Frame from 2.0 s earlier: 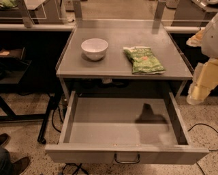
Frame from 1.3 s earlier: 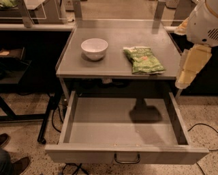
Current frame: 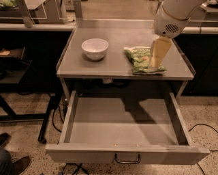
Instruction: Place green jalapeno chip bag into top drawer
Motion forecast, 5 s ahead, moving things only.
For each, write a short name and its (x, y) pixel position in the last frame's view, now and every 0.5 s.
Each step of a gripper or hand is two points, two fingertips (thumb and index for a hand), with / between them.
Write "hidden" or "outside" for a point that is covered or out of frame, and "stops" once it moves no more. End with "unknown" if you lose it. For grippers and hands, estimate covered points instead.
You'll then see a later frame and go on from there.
robot gripper: (152, 69)/(153, 28) (148, 68)/(148, 31) (147, 67)/(147, 33) (149, 69)/(148, 36) (150, 69)/(149, 38) (150, 70)/(149, 40) (150, 70)/(149, 40) (149, 76)/(147, 45) (149, 78)/(147, 48) (148, 79)/(146, 49) (148, 80)/(146, 50)
human hand: outside (1, 89)/(0, 97) (5, 89)/(2, 97) (11, 89)/(9, 97) (15, 87)/(14, 95) (18, 92)/(17, 100) (19, 95)/(17, 103) (16, 98)/(15, 106) outside outside outside

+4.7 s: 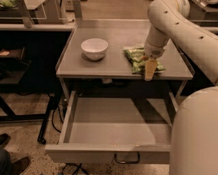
green jalapeno chip bag: (144, 60) (144, 60) (144, 62) (146, 61) (149, 53) (157, 45) (157, 46) (157, 56) (152, 68) (142, 89) (134, 105)
robot gripper: (148, 80)/(146, 50) (148, 80)/(146, 50) (149, 77)/(147, 56) (151, 71)/(149, 60) (156, 59)/(154, 54) (165, 53)/(162, 47) (165, 54)/(162, 48) (166, 65)/(163, 58) (162, 76)/(159, 69) (151, 96)/(148, 90) (141, 111)/(139, 105)

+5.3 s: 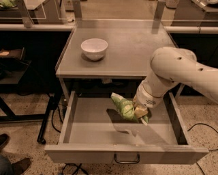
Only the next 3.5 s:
green jalapeno chip bag: (129, 109) (125, 113) (121, 118) (116, 123) (114, 126) (114, 126) (114, 126) (112, 130)
robot gripper: (137, 117)/(135, 110) (132, 121)/(131, 115) (127, 126)/(126, 120) (123, 131)/(122, 125) (121, 134)/(120, 127) (121, 134)/(120, 127) (121, 134)/(120, 127) (119, 141)/(119, 118)

